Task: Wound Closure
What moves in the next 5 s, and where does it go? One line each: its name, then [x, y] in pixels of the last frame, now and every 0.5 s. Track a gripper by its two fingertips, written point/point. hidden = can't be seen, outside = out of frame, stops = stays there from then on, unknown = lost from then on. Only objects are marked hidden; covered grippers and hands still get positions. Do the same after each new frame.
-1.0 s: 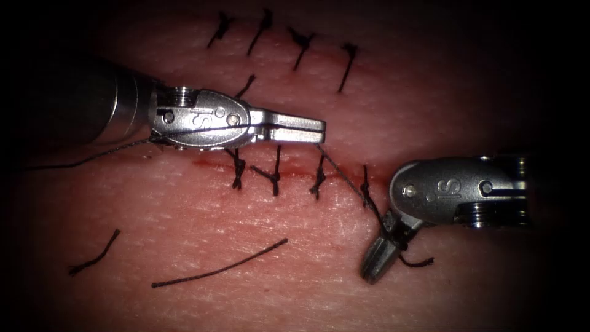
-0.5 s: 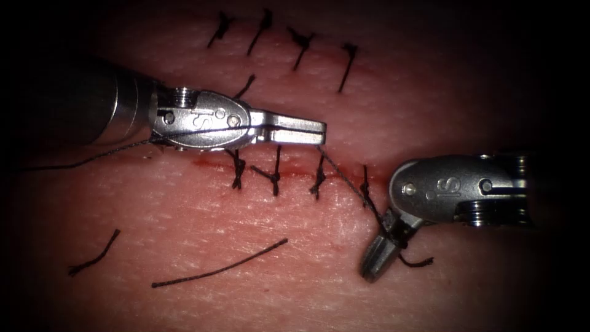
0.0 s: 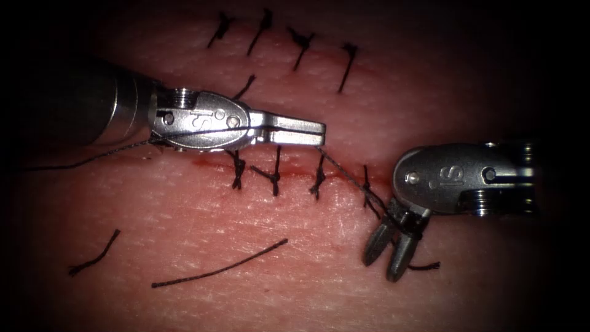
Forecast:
long black suture thread: [269, 127] [272, 130] [275, 139] [275, 145] [275, 148] [276, 145] [281, 134] [286, 124] [282, 123] [278, 123] [276, 123]
left gripper: [325, 129]/[324, 141] [329, 132]/[327, 143] [333, 139]/[331, 151] [335, 146]/[332, 158] [337, 149]/[334, 161] [339, 146]/[337, 159] [348, 135]/[346, 148] [357, 124]/[355, 137] [355, 124]/[353, 137] stops
right gripper: [367, 264]/[391, 280] [360, 250]/[409, 283] [376, 246]/[429, 273] [384, 244]/[438, 268] [388, 236]/[442, 260] [389, 242]/[442, 266] [383, 246]/[434, 272] [377, 251]/[427, 278] [371, 259]/[409, 280] [366, 267]/[392, 283] [365, 268]/[382, 279]

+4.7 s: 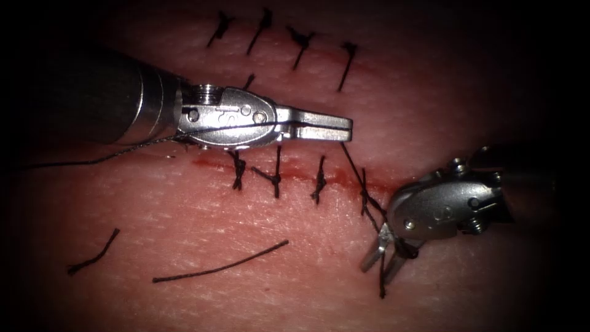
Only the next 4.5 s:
long black suture thread: [277, 123] [275, 124] [269, 135] [260, 183] [289, 239] [338, 247] [359, 225] [357, 229] [351, 220] [351, 215]
cut black thread piece: [222, 269] [222, 269] [222, 269] [222, 269] [223, 270] [217, 266] [205, 256] stops
left gripper: [352, 124]/[350, 136] [349, 125]/[347, 138] [336, 136]/[334, 149] [309, 184]/[307, 196] [292, 265]/[290, 276] [287, 321]/[284, 331] outside outside outside outside
right gripper: [363, 270]/[384, 284] [367, 267]/[380, 276] [370, 260]/[378, 266] [378, 233]/[386, 239] [382, 197]/[389, 204] [371, 176]/[378, 182] [364, 151]/[371, 158] [357, 156]/[364, 164] [344, 142]/[348, 150] [346, 127]/[348, 135]

